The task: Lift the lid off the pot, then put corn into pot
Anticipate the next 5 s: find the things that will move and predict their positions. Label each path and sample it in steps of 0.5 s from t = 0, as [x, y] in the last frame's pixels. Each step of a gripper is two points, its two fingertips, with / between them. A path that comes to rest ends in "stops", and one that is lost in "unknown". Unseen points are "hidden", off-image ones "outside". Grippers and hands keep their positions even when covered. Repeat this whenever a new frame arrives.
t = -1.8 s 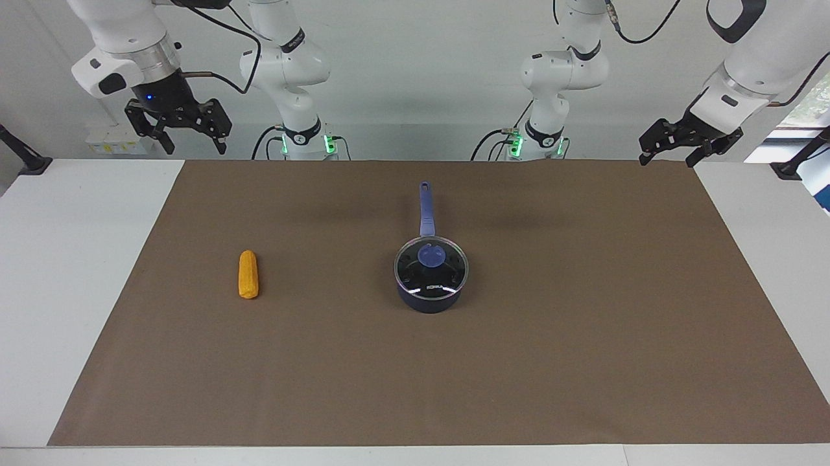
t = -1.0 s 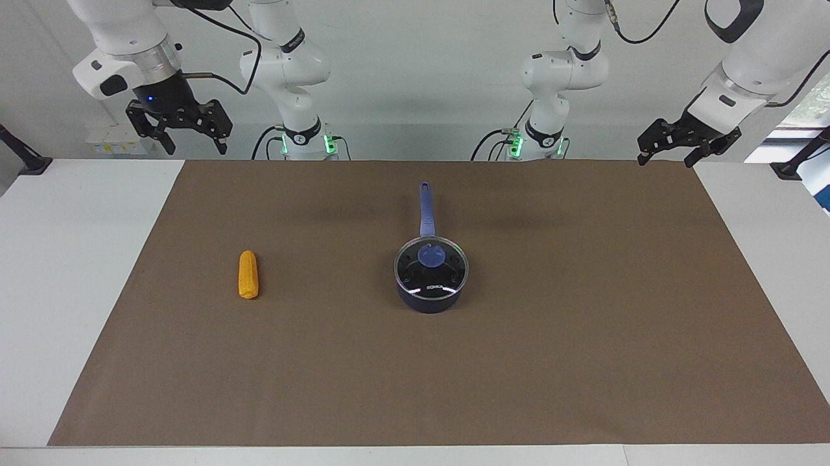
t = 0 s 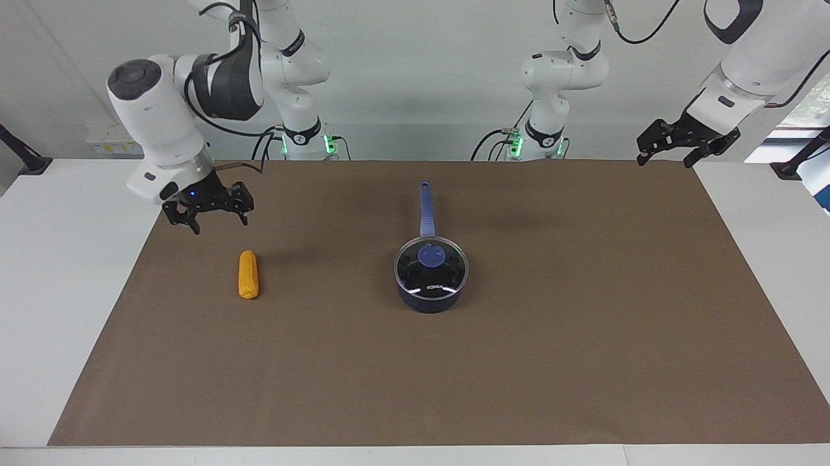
yellow corn cob: [248, 274] [248, 274] [248, 274] [247, 276] [241, 274] [230, 252] [220, 215] [209, 177] stops
robot's left gripper: [643, 162]/[687, 163] [603, 180]/[646, 185] [546, 194]/[589, 202] [496, 205]/[536, 217] [448, 223]/[485, 238] [421, 234]/[457, 249] [417, 242]/[453, 256] [416, 248]/[452, 262] [416, 250]/[451, 264] [420, 254]/[444, 264] [419, 254]/[444, 263]
robot's right gripper: [198, 228]/[242, 220] [217, 272]/[256, 259] [229, 287]/[265, 274] [234, 287]/[260, 277] [236, 287]/[250, 282] [226, 261]/[241, 257] [213, 212]/[230, 209] [202, 183]/[219, 180] stops

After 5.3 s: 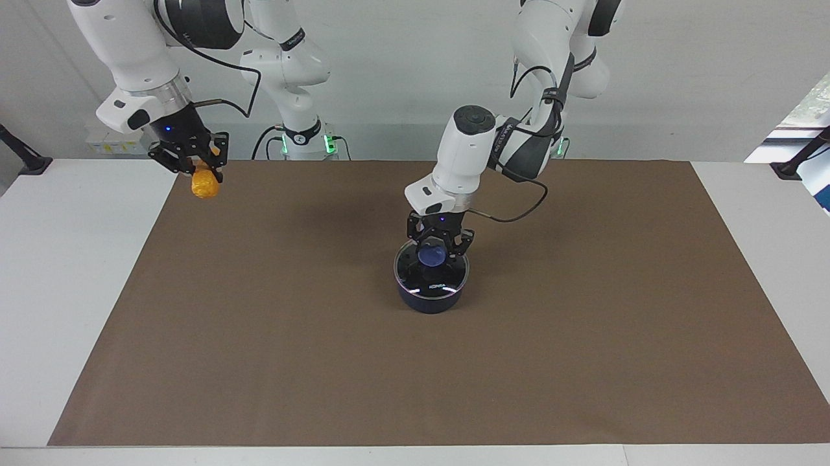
yellow corn cob: [206, 172] [224, 178] [315, 215] [386, 246] [431, 266] [434, 273] [431, 280] stops
glass lid with blue knob: [432, 265] [457, 255] [526, 275] [582, 280] [610, 269] [615, 256] stops
robot's left gripper: [419, 253]/[444, 261] [445, 240]/[472, 247] [519, 266]/[547, 267] [574, 273]/[601, 273] [600, 259]/[625, 260] [607, 247]/[631, 250] [608, 246]/[634, 250] [602, 249]/[635, 253] [599, 235]/[637, 238] [618, 200]/[659, 204] [636, 164]/[680, 167]
robot's right gripper: [201, 182]/[219, 180] [220, 186]/[238, 184] [303, 228]/[320, 226] [389, 249]/[405, 247] [423, 269]/[438, 267] [425, 276]/[440, 274] [419, 278]/[446, 274] [408, 275]/[447, 270] [340, 254]/[385, 252] [256, 207]/[304, 210] [200, 152]/[250, 155]

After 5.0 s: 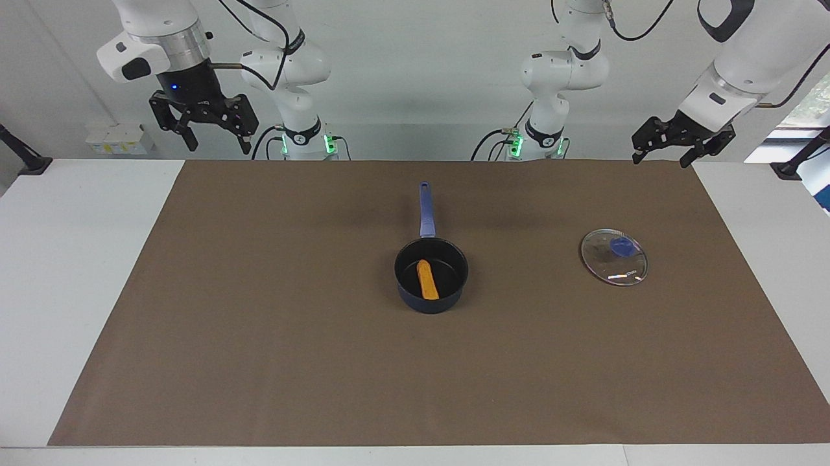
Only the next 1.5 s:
robot's right gripper: [196, 149]/[246, 152] [197, 151]/[245, 154] [195, 147]/[242, 150] [170, 146]/[219, 146]

